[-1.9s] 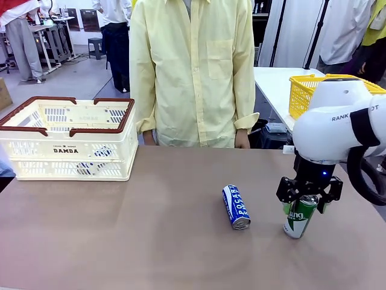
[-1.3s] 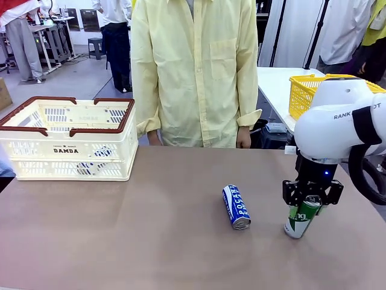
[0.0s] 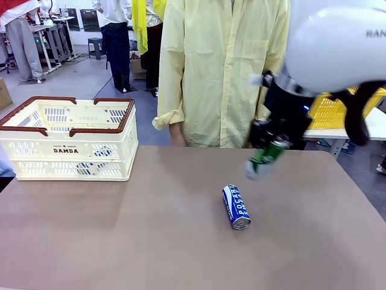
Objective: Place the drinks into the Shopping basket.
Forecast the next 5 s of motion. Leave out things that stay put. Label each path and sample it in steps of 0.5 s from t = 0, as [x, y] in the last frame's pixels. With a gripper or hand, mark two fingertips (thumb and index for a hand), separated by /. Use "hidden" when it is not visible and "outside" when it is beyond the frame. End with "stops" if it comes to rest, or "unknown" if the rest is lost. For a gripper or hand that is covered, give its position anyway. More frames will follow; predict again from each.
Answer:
green and white slim can: [266, 159] [181, 172] [151, 197] [154, 202] [155, 205] [155, 208] stops
robot's right gripper: [273, 153]/[253, 156] [181, 160]/[163, 167] [161, 189]/[144, 199] [162, 196]/[145, 206] [166, 194]/[144, 209] [180, 165]/[152, 178] [288, 130]/[260, 120] outside outside stops

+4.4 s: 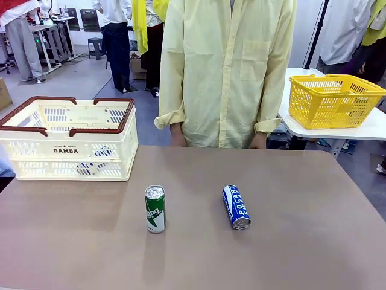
green Chilsung cider can: hidden hidden hidden hidden hidden hidden hidden hidden hidden [360, 72] [336, 74]
hand on the right: [250, 147]/[255, 152] [250, 147]/[255, 152] [249, 147]/[253, 152] [248, 147]/[253, 150] [253, 141]/[258, 145] [272, 114]/[275, 122] [353, 76]/[364, 74] [352, 100]/[362, 101] [352, 100]/[362, 100] [355, 65]/[366, 63] [334, 64]/[349, 65]
robot's left gripper: outside outside [76, 116]/[55, 128] [158, 168]/[121, 165] [163, 172]/[126, 170] [178, 175]/[142, 176] [170, 187]/[135, 189] [172, 197]/[139, 200] [168, 205]/[135, 207] [168, 212]/[139, 213] [165, 214]/[146, 214]

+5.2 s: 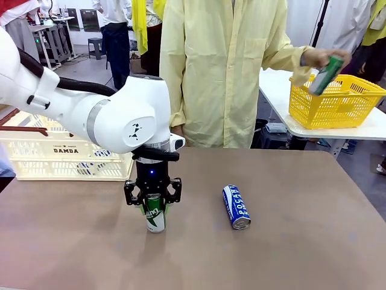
green Chilsung cider can: [326, 75] [263, 99] [242, 91] [240, 78] [237, 76] [234, 74] [231, 73] [230, 74] stops
hand on the right: [326, 63]/[342, 65] [263, 87]/[272, 98] [243, 81]/[246, 90] [240, 73]/[236, 77] [235, 72]/[230, 76] [230, 71]/[225, 75] [226, 70]/[220, 74] [225, 71]/[219, 76] [224, 72]/[219, 77] stops
robot's left gripper: [165, 214]/[146, 214] [161, 197]/[145, 197] [132, 161]/[132, 161] [136, 167]/[133, 167] [148, 166]/[126, 164] [154, 163]/[119, 161] [154, 163]/[119, 162] [169, 172]/[133, 173] [173, 177]/[138, 177] [173, 192]/[139, 190] [173, 208]/[141, 206]

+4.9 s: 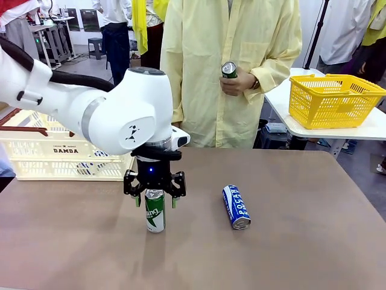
green and white slim can: [155, 209] [155, 209] [155, 209] [154, 210] [152, 189] [137, 163] [119, 137] [98, 111] [65, 87] [57, 103] [57, 112]
robot's left gripper: [173, 206]/[141, 204] [172, 209]/[140, 207] [167, 210]/[144, 208] [165, 208]/[145, 207] [164, 191]/[144, 189] [152, 163]/[128, 160] [153, 165]/[129, 162] [99, 95]/[77, 96] [65, 72]/[46, 75] [63, 97]/[45, 100] [66, 112]/[48, 115]

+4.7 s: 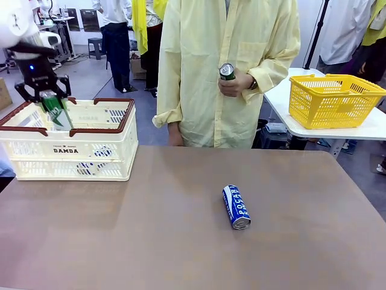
green and white slim can: [57, 112] [57, 112] [62, 119] [65, 129] [66, 138] hidden hidden hidden hidden hidden hidden
green Chilsung cider can: [228, 77] [228, 78] [228, 78] [227, 78] [228, 79] [228, 79] [229, 80] [231, 81] [233, 82] [231, 84] [230, 87]
hand on the left: [183, 146]/[180, 153] [183, 146]/[180, 153] [183, 146]/[179, 153] [183, 146]/[179, 153] [183, 146]/[180, 153] [184, 146]/[180, 153] [190, 137]/[188, 145] [205, 113]/[208, 125] [221, 89]/[228, 105] [225, 89]/[231, 101] [230, 88]/[235, 97]
hand on the right: [224, 75]/[218, 80] [224, 75]/[218, 80] [223, 76]/[218, 80] [223, 76]/[218, 81] [224, 76]/[218, 81] [224, 76]/[219, 82] [225, 77]/[220, 82] [226, 76]/[222, 83] [227, 76]/[225, 83] [231, 97]/[230, 105] [235, 118]/[235, 127]
robot's left gripper: [65, 109]/[47, 112] [65, 108]/[47, 111] [72, 114]/[55, 115] [72, 132]/[57, 132] [76, 130]/[56, 130] [76, 124]/[51, 124] [69, 103]/[48, 109] outside outside/[10, 115] outside/[2, 112] outside/[3, 112]

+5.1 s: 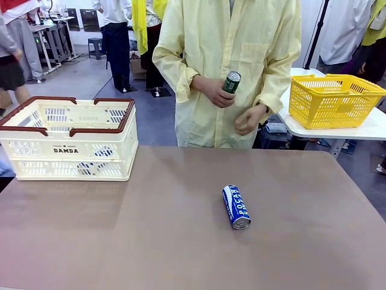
green Chilsung cider can: [230, 88] [230, 89] [230, 90] [211, 113] [197, 127] [182, 141] [168, 155] [153, 169] [139, 184] [124, 198] [110, 212]
hand on the left: [231, 88]/[235, 97] [232, 89]/[236, 97] [232, 91]/[236, 98] [213, 115]/[216, 123] [206, 119]/[208, 127] [199, 124]/[201, 131] [192, 128]/[193, 135] [185, 132]/[185, 139] [179, 136]/[177, 143] [172, 140]/[170, 147] [165, 144]/[162, 151]
hand on the right: [236, 122]/[236, 132] [255, 148]/[259, 153] [246, 147]/[250, 152] [250, 148]/[255, 153] [248, 148]/[253, 153] [246, 148]/[251, 153] [244, 148]/[249, 153] [242, 148]/[247, 153] [240, 148]/[245, 153] [238, 148]/[243, 153] [236, 148]/[241, 153]
robot's left gripper: outside/[3, 112] outside/[2, 112] [46, 84]/[49, 107] [180, 149]/[157, 156] [94, 85]/[102, 111] outside outside outside outside outside [74, 69]/[58, 102]

